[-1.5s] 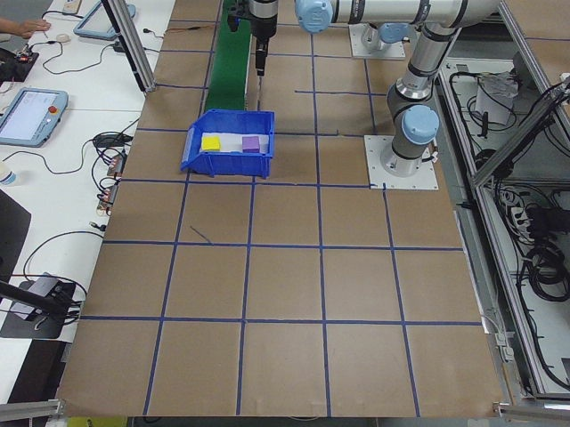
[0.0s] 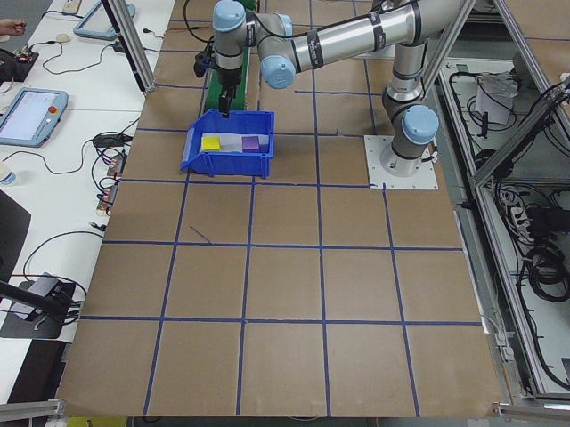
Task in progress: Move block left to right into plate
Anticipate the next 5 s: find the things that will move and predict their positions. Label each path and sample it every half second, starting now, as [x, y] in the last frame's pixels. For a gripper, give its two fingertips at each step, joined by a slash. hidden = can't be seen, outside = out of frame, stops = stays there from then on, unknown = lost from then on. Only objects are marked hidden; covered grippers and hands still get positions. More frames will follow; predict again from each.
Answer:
purple block: [251, 145] [251, 145] [251, 145] [251, 145] [251, 145] [245, 134] [235, 114] [225, 95] [223, 88] stops
robot's left gripper: [226, 117]/[232, 99] [237, 135]/[241, 117] [244, 146]/[247, 128] [247, 150]/[248, 132] [248, 151]/[249, 143] [246, 148]/[246, 142] [232, 112]/[233, 107] [221, 87]/[223, 82] [220, 91]/[222, 85] [223, 97]/[227, 83] [221, 97]/[226, 79]

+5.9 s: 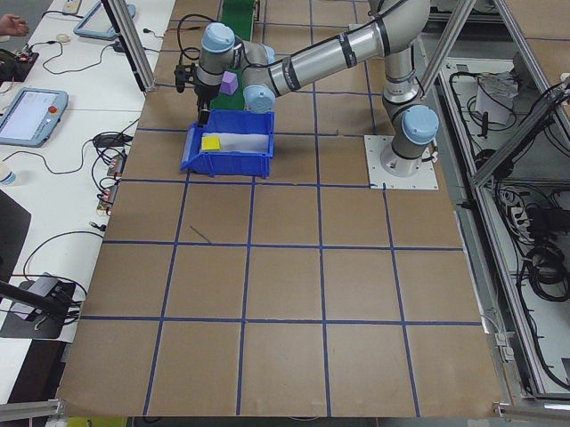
purple block: [227, 83] hidden hidden [229, 65] hidden hidden hidden hidden hidden hidden hidden
yellow block: [211, 145] [211, 145] [211, 145] [211, 145] [209, 137] [205, 126] [203, 113] [203, 100] [208, 95] [213, 93] [214, 90]
robot's left gripper: [200, 126]/[200, 106] [204, 146]/[201, 127] [206, 148]/[202, 128] [208, 152]/[204, 132] [209, 150]/[208, 146] [204, 141]/[203, 138] [198, 109]/[198, 107] [201, 102]/[201, 99] [206, 98]/[206, 96] stops
robot's right gripper: outside outside outside [249, 2]/outside outside [239, 1]/outside [240, 4]/[244, 0] stops

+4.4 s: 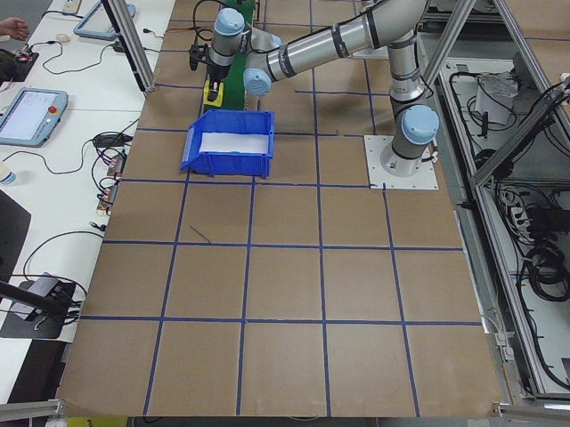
yellow block: [213, 93] [214, 91] [215, 88] [216, 93] [218, 97] [219, 96] [219, 91] [220, 85] [221, 80] [222, 75] [223, 70]
robot's left gripper: [210, 97]/[211, 94] [209, 98]/[210, 95] [212, 91]/[213, 88] [214, 93]/[214, 91] [217, 103]/[219, 86] [216, 101]/[219, 84] [215, 88]/[219, 72] [249, 77]/[251, 61] [266, 82]/[266, 65] [258, 80]/[259, 63] [258, 78]/[259, 61]
robot's right gripper: [240, 5]/[244, 1] [239, 5]/[244, 2] [240, 5]/[244, 2] [240, 6]/[245, 3] [238, 7]/[244, 4] [235, 9]/[242, 6] [234, 14]/[240, 11] [238, 16]/[240, 15] [242, 2]/[243, 2] outside outside

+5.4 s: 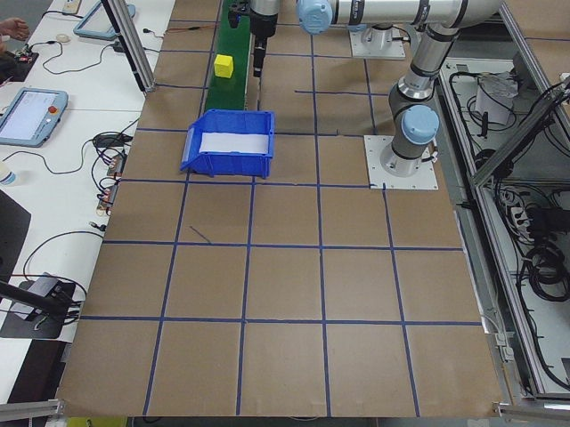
yellow block: [224, 66] [224, 61] [225, 57] [226, 52] [227, 48] [227, 44] [228, 39] [229, 35] [230, 31] [230, 27] [231, 22]
robot's left gripper: [257, 76]/[259, 59] [258, 75]/[260, 58] [260, 77]/[261, 60] [257, 83]/[259, 66] [256, 87]/[257, 70] [256, 87]/[257, 70] [253, 87]/[254, 70] [252, 85]/[254, 68] [253, 82]/[254, 65] [256, 75]/[257, 58] [258, 76]/[260, 60]
robot's right gripper: outside outside outside outside outside [239, 3]/outside [239, 5]/[241, 1] [239, 7]/[241, 3] [239, 7]/[242, 3] [237, 6]/[240, 2] [234, 9]/[238, 5]

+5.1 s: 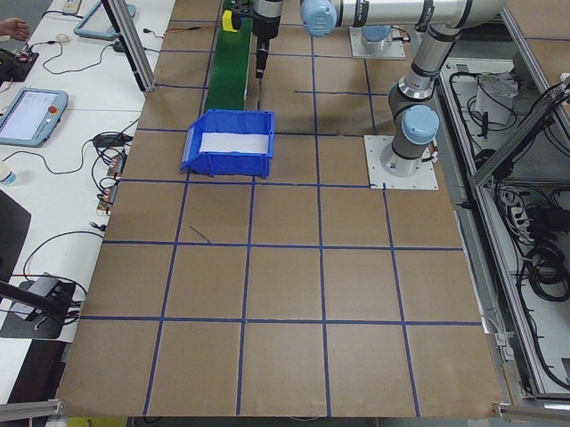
robot's left gripper: [259, 77]/[260, 60] [259, 79]/[261, 63] [265, 79]/[267, 63] [271, 77]/[272, 61] [270, 82]/[272, 65] [262, 81]/[264, 64] stops
robot's right gripper: [234, 10]/[237, 6] [232, 13]/[236, 9] [229, 17]/[234, 13] [233, 18]/[234, 17] outside outside outside outside outside outside outside

